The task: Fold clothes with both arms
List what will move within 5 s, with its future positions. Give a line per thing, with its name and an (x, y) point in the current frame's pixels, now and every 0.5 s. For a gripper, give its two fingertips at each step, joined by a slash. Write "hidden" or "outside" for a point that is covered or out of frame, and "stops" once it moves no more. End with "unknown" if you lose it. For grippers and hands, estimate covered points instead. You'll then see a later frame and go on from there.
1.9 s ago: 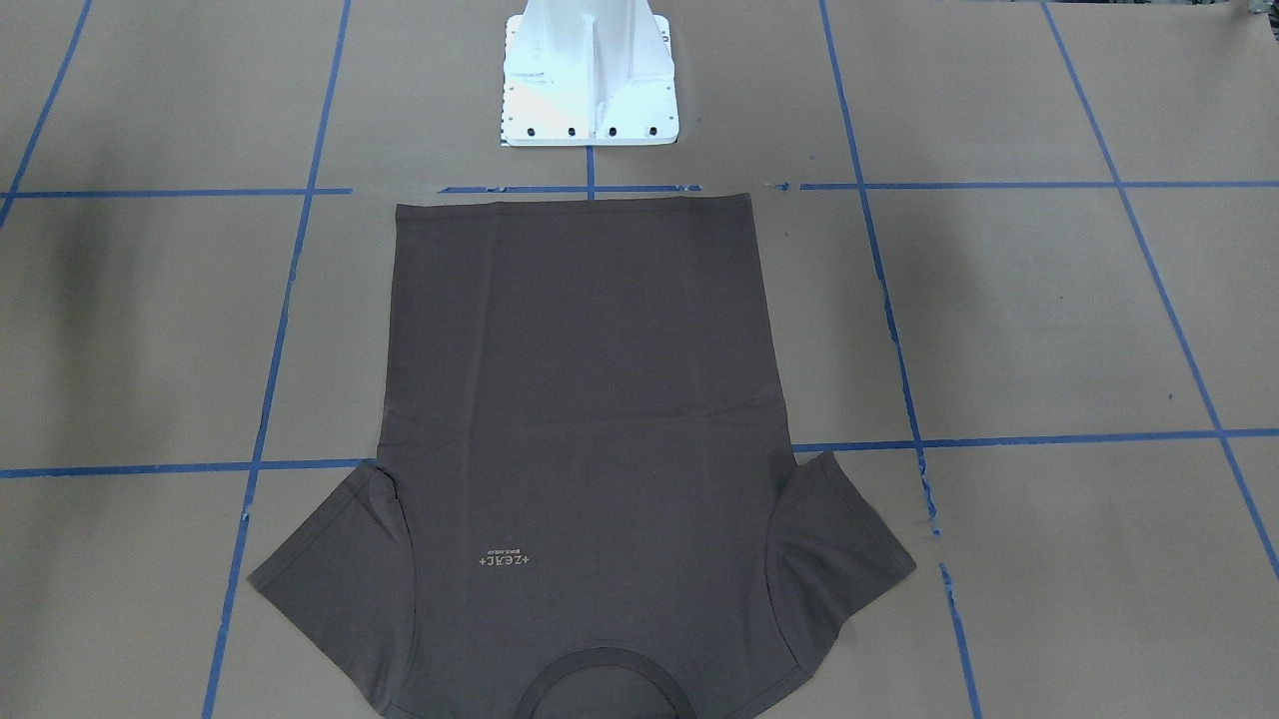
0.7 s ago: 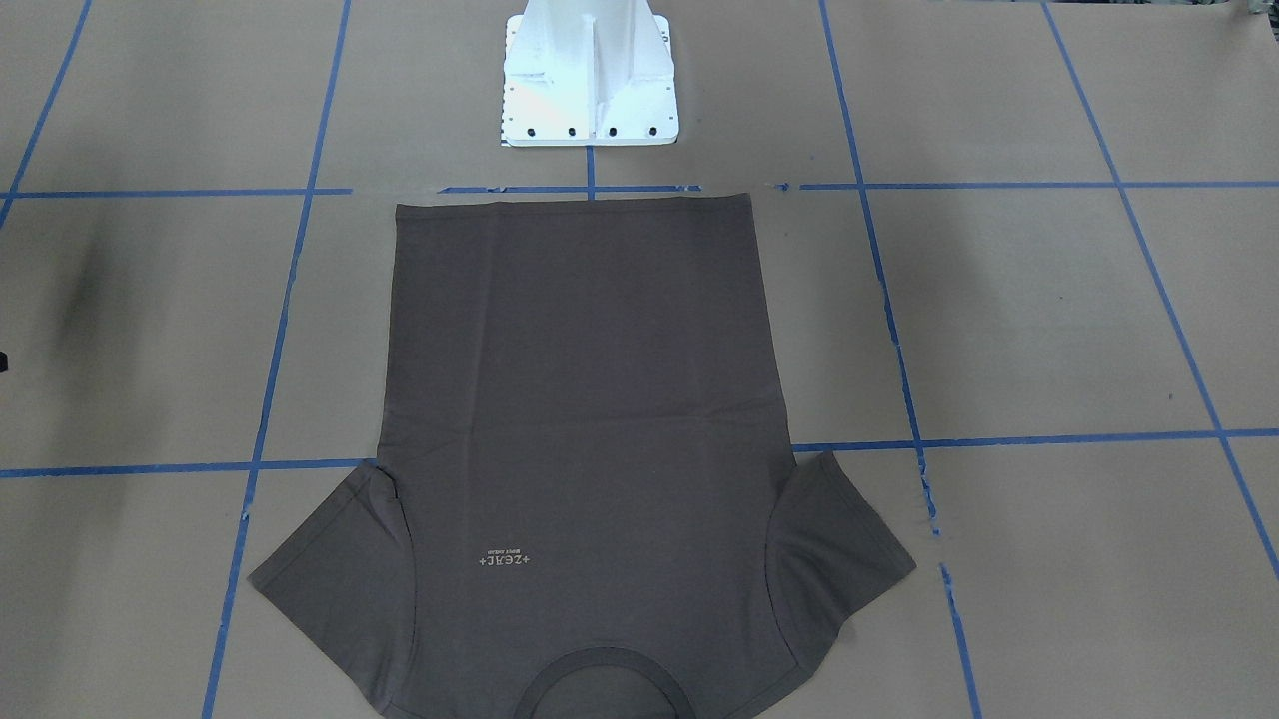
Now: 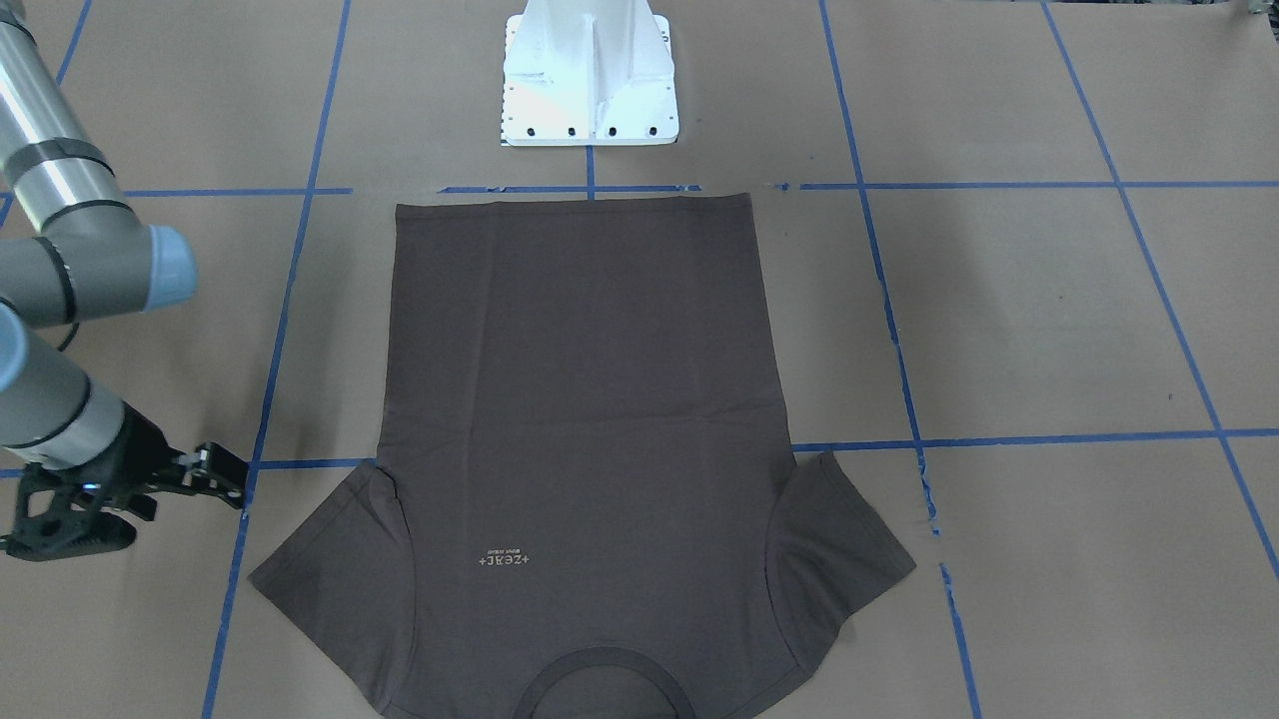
robot's left gripper: outside outside outside outside outside outside outside outside/(1221, 304) (1106, 392)/(1032, 370) (956, 494)/(885, 489) (929, 530)/(865, 531)
robot's right gripper: (236, 500)/(154, 512) (292, 555)/(224, 549) (287, 575)/(225, 567) (288, 582)/(233, 574) (266, 578)/(256, 577) (304, 575)/(303, 575) (464, 550)/(462, 550) (493, 582)/(471, 578) (442, 618)/(365, 599) (334, 578)/(261, 561) (265, 554)/(195, 540)

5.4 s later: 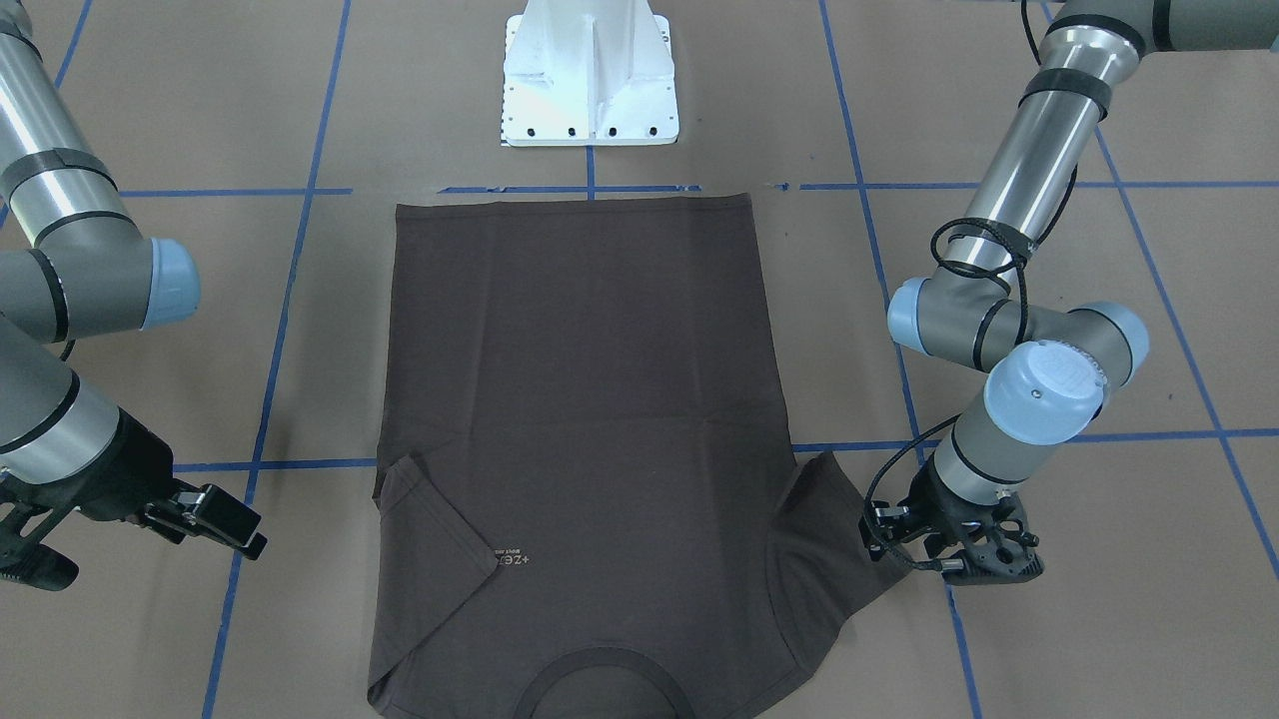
robot's left gripper: (927, 552)/(873, 553) (921, 558)/(877, 559) (907, 562)/(885, 563) (858, 566)/(855, 566) (756, 538)/(754, 538) (727, 553)/(715, 554) (755, 468)/(688, 468) (793, 413)/(725, 406) (786, 403)/(719, 396) stops
robot's right gripper: (258, 550)/(188, 536) (258, 550)/(187, 536) (257, 549)/(187, 535) (250, 547)/(181, 532) (254, 543)/(185, 529) (271, 536)/(202, 523) (333, 463)/(270, 451) (399, 299)/(345, 285) (425, 232)/(382, 215) (421, 225)/(386, 211) (426, 216)/(391, 202)

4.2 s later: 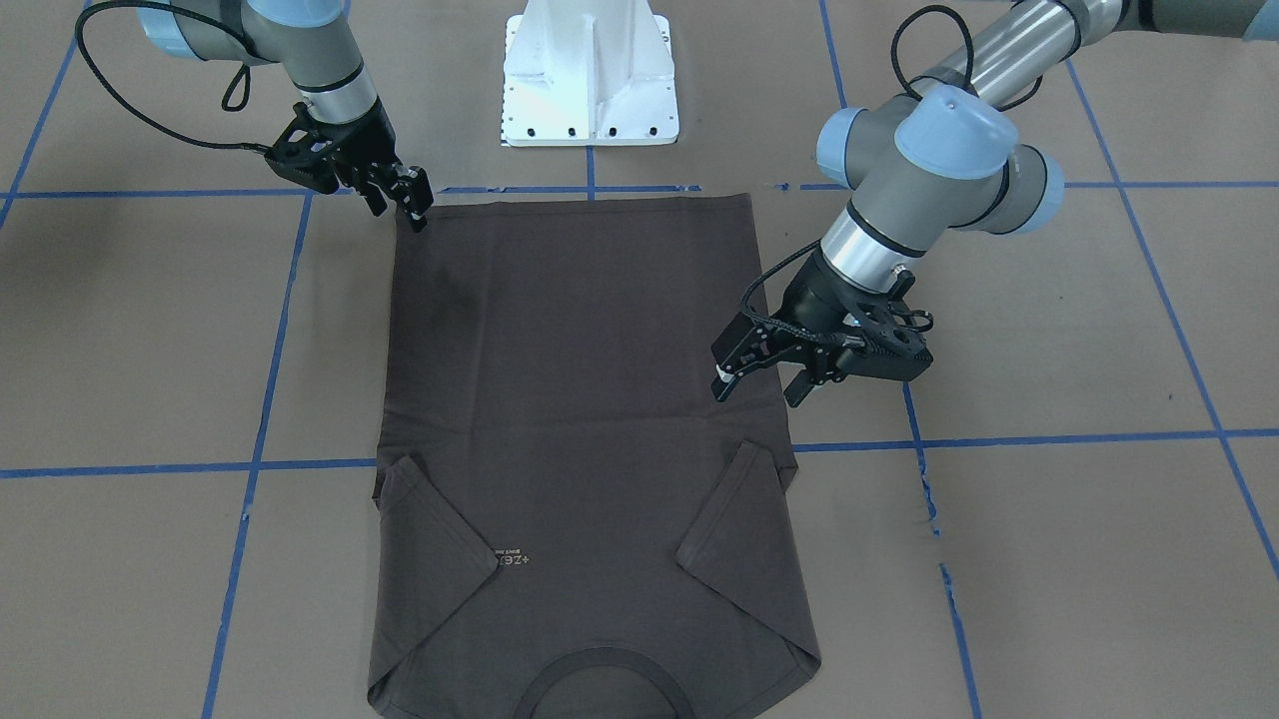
robot's left gripper: (786, 403)/(719, 397) (785, 402)/(718, 396) (784, 402)/(718, 396) (785, 403)/(719, 398) (783, 402)/(720, 399) (785, 403)/(722, 400) (790, 359)/(730, 354) (788, 272)/(736, 270) (780, 248)/(729, 252) stops
robot's right gripper: (422, 229)/(382, 213) (422, 223)/(387, 209) (427, 213)/(393, 200) (416, 207)/(402, 202) (407, 203)/(407, 203) (384, 195)/(384, 195) (376, 188)/(376, 188) (394, 189)/(394, 189) (429, 215)/(402, 200) (427, 224)/(394, 203) (414, 225)/(383, 204)

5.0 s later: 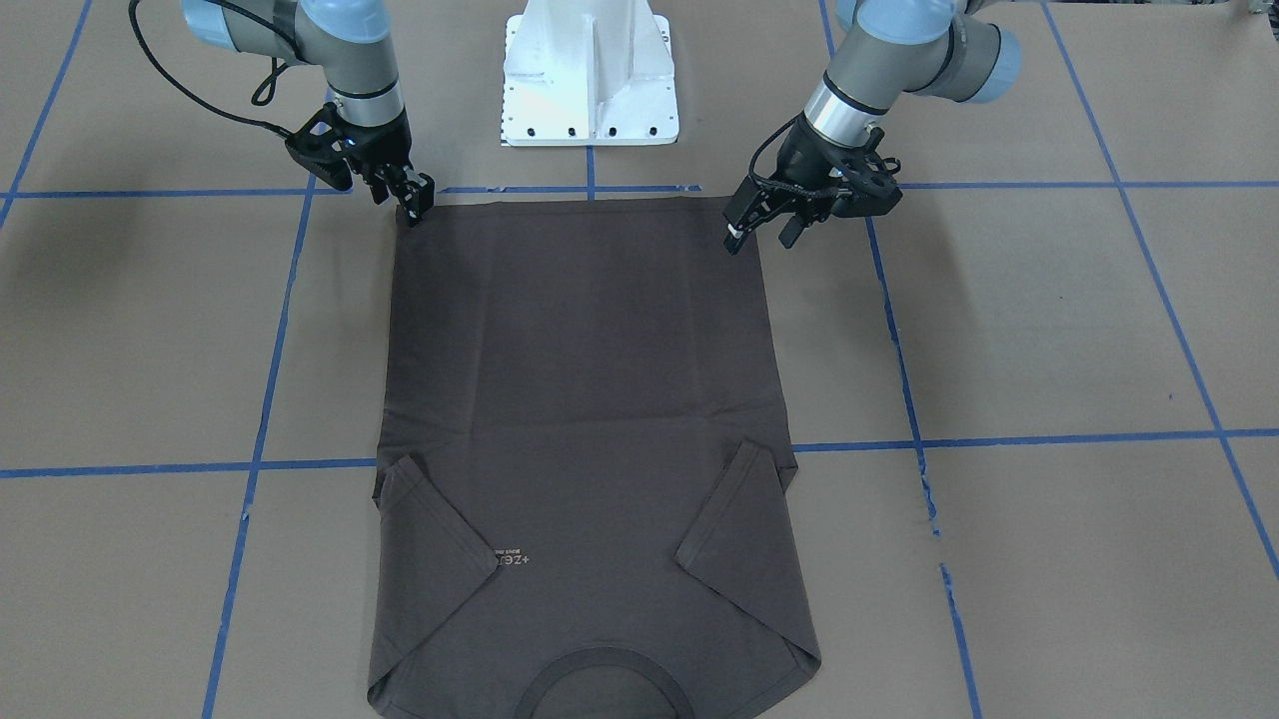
dark brown T-shirt: (586, 473) (586, 473) (586, 473) (585, 471) (583, 469) (582, 466) (582, 465) (582, 465) (582, 465) (580, 456) (577, 434)
robot's left gripper: (780, 248)/(730, 253) (781, 249)/(731, 253) (781, 248)/(731, 253) (780, 247)/(730, 251) (774, 238)/(724, 242) (748, 200)/(701, 210) (745, 176)/(701, 190) (747, 180)/(707, 193) (745, 184)/(711, 196) (743, 192)/(718, 201) (729, 188)/(728, 188)
robot's right gripper: (415, 224)/(384, 203) (421, 218)/(391, 197) (418, 216)/(393, 199) (406, 211)/(403, 209) (409, 206)/(408, 205) (412, 197)/(411, 196) stops

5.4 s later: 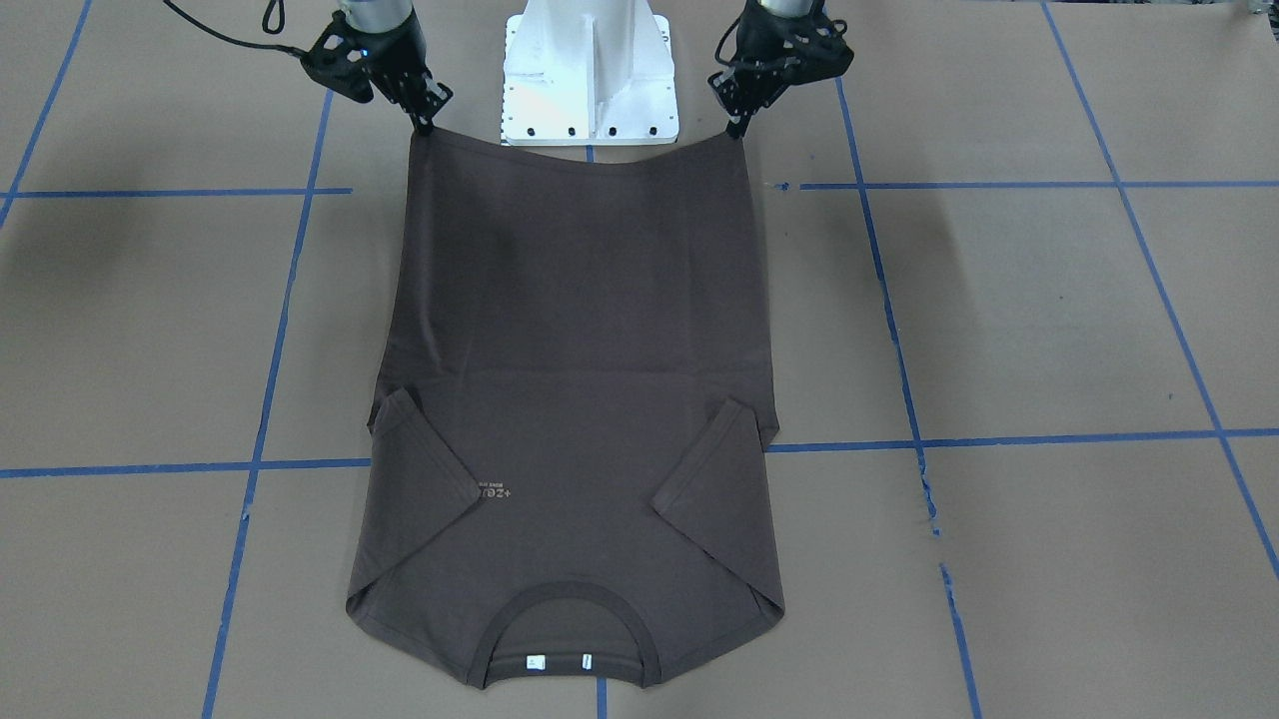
dark brown T-shirt: (574, 413) (573, 442) (572, 471) (572, 496) (576, 505) (579, 514) (580, 515) (580, 515) (580, 515) (576, 505) (546, 418)
robot's left gripper: (732, 137)/(731, 137) (718, 145)/(716, 146) (739, 352)/(737, 352) (805, 516)/(803, 516) (826, 577)/(820, 579) (837, 578)/(799, 589) (833, 572)/(794, 583) (839, 566)/(800, 576) (851, 556)/(812, 566) (850, 548)/(811, 557) (827, 500)/(791, 504)
robot's right gripper: (426, 132)/(425, 132) (403, 161)/(402, 161) (392, 328)/(391, 327) (363, 504)/(362, 503) (355, 573)/(353, 572) (385, 569)/(356, 552) (410, 417)/(359, 386) (410, 384)/(366, 353) (413, 392)/(380, 367) (400, 370)/(398, 369) (431, 212)/(430, 211)

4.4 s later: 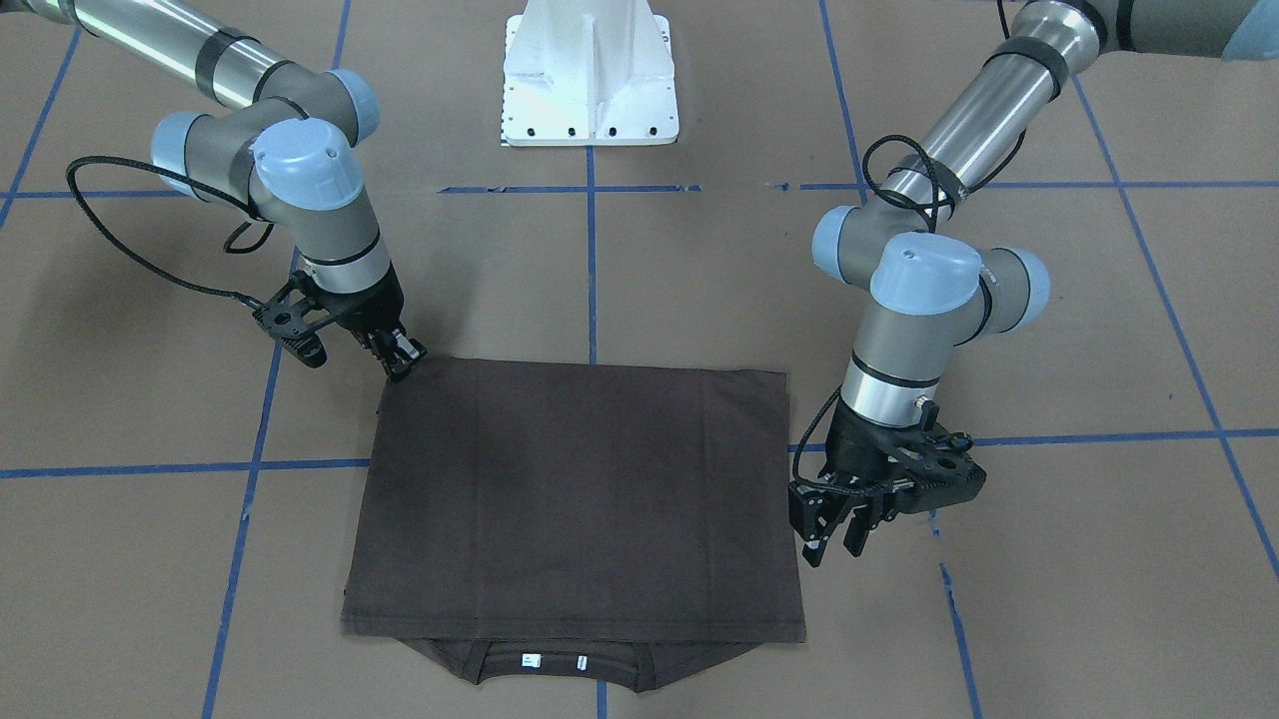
dark brown T-shirt: (580, 515) (549, 428) (519, 340) (502, 290) (502, 290) (502, 290) (502, 290) (534, 336) (566, 383) (596, 425) (598, 425)
robot's left gripper: (851, 551)/(812, 561) (831, 505)/(794, 510) (770, 426)/(746, 424) (767, 335)/(724, 335) (757, 302)/(715, 306) (735, 291)/(698, 295) (718, 288)/(698, 290) (716, 304)/(715, 304) (734, 450)/(733, 451) (730, 560)/(726, 561) (751, 499)/(698, 506)
robot's right gripper: (400, 376)/(398, 375) (426, 234)/(424, 233) (446, 103)/(444, 102) (447, 93)/(427, 80) (466, 133)/(418, 101) (455, 158)/(410, 126) (452, 163)/(407, 131) (450, 173)/(404, 140) (465, 198)/(420, 165) (483, 222)/(437, 191) (511, 258)/(466, 227)

